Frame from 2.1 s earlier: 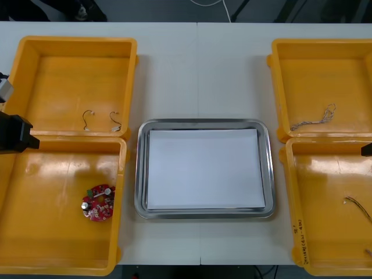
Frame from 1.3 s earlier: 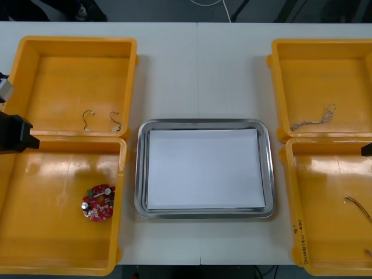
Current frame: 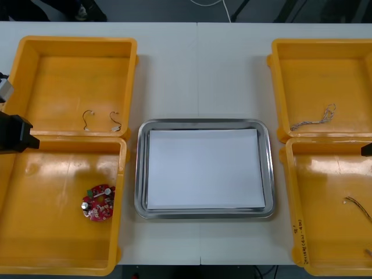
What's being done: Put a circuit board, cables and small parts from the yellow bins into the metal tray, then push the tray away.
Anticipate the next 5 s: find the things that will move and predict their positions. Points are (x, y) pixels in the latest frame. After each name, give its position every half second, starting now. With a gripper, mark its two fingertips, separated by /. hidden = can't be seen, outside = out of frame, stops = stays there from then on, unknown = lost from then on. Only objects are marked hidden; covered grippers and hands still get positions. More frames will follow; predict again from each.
left gripper: (37, 142)/(37, 146) (37, 142)/(37, 146) (37, 142)/(37, 146) (37, 142)/(37, 146) (37, 142)/(37, 146) (37, 144)/(37, 148) (37, 150)/(36, 155) (38, 150)/(38, 155) (51, 149)/(51, 154) (67, 150)/(67, 155) (78, 163)/(78, 169)
right gripper: (362, 149)/(363, 154) (362, 149)/(363, 154) (362, 149)/(363, 154) (362, 149)/(363, 154) (362, 149)/(363, 154) (362, 149)/(363, 154) (363, 146)/(364, 151) (368, 135)/(368, 141) (369, 140)/(369, 146) (369, 148)/(370, 153) outside

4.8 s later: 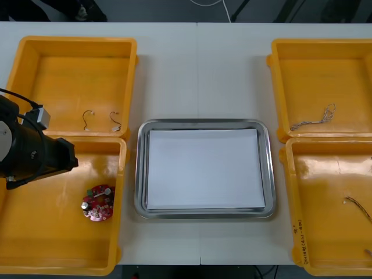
red round circuit board: (99, 203) (99, 203) (99, 203) (99, 203) (99, 203) (100, 203) (100, 203) (101, 202) (99, 199) (80, 202) (74, 175)
left gripper: (75, 160)/(75, 165) (82, 169)/(82, 174) (87, 177)/(87, 182) (91, 181)/(91, 187) (96, 183)/(94, 191) (97, 185)/(95, 194) (98, 187)/(96, 195) (98, 188)/(97, 194) (95, 186)/(94, 191) (77, 187)/(76, 192) (70, 160)/(69, 165)

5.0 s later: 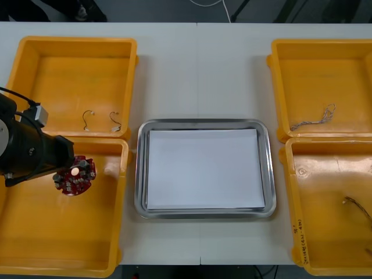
red round circuit board: (74, 175) (94, 168) (118, 165) (142, 167) (160, 173) (165, 178) (168, 184) (170, 190) stops
multicoloured wire harness: (365, 222) (367, 221) (369, 217) (371, 212) hidden hidden hidden (358, 149) (343, 149) (330, 149) (312, 151)
left gripper: (70, 160)/(69, 165) (93, 153)/(91, 158) (119, 149)/(117, 154) (145, 152)/(143, 156) (165, 158)/(162, 162) (171, 164)/(168, 168) (173, 170)/(171, 174) (176, 176)/(173, 180) (179, 175)/(173, 183) (174, 159)/(166, 173) (157, 136)/(149, 154)
right gripper: outside outside outside outside outside outside outside (369, 147)/(371, 153) (351, 145)/(354, 152) (336, 145)/(339, 152) (318, 146)/(320, 152)

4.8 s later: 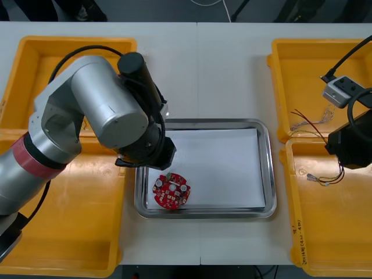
multicoloured wire harness: (323, 149) (296, 154) (273, 159) (257, 169) (241, 182) (231, 188) (228, 192) stops
left gripper: (170, 148)/(160, 165) (137, 119)/(132, 138) (106, 95)/(104, 115) (80, 92)/(81, 111) (72, 93)/(73, 112) (80, 92)/(80, 109) (83, 93)/(83, 108) (89, 99)/(88, 113) (91, 104)/(90, 117) (91, 108)/(90, 118) (90, 111)/(89, 117)
right gripper: (328, 145)/(331, 152) (303, 147)/(305, 153) (281, 150)/(282, 156) (268, 160)/(269, 165) (252, 173)/(252, 178) (241, 179)/(241, 184) (236, 183)/(236, 188) (235, 179)/(236, 192) (242, 173)/(243, 191) (256, 158)/(262, 175) (279, 128)/(293, 141)

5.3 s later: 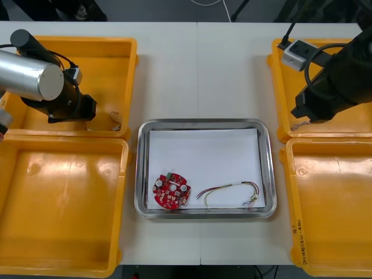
short wire with white connector: (88, 120) (87, 112) (87, 104) stops
left gripper: (90, 112)/(89, 116) (88, 105)/(88, 108) (87, 97)/(87, 101) (87, 94)/(86, 98) (85, 90)/(85, 97) (83, 81)/(82, 93) (79, 76)/(78, 92) (81, 79)/(81, 94) (92, 83)/(92, 97) (94, 86)/(94, 100) (94, 91)/(95, 105)
right gripper: (294, 110)/(308, 121) (318, 102)/(327, 110) (341, 94)/(345, 100) (351, 93)/(353, 98) (348, 95)/(353, 100) (339, 94)/(354, 100) (334, 93)/(355, 100) (332, 94)/(352, 102) (327, 101)/(346, 107) (324, 104)/(337, 109) (326, 105)/(332, 108)

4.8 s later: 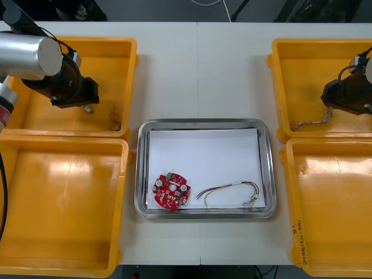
short wire with white connector: (87, 102) (87, 102) (93, 102) (96, 101) (97, 100) (98, 98) (129, 99) (159, 106) (172, 118) (177, 128) (179, 137)
twisted white cable: (316, 119) (316, 120) (318, 118) (321, 115) (324, 110) (327, 105) stops
left gripper: (95, 89)/(95, 103) (94, 95)/(94, 108) (94, 98)/(95, 104) (95, 97)/(95, 101) (96, 95)/(95, 99) (97, 93)/(96, 97) (130, 94)/(127, 98) (161, 102)/(158, 105) (174, 114)/(171, 117) (179, 124)/(176, 128) (180, 134)/(177, 138)
right gripper: (325, 104)/(332, 107) (327, 106)/(331, 109) (332, 102)/(336, 105) (336, 96)/(340, 99) (339, 90)/(343, 94) (342, 84)/(346, 88) (344, 85)/(359, 91) (345, 77)/(367, 87) (346, 64)/(364, 78) (341, 72)/(356, 87) (329, 87)/(341, 103)

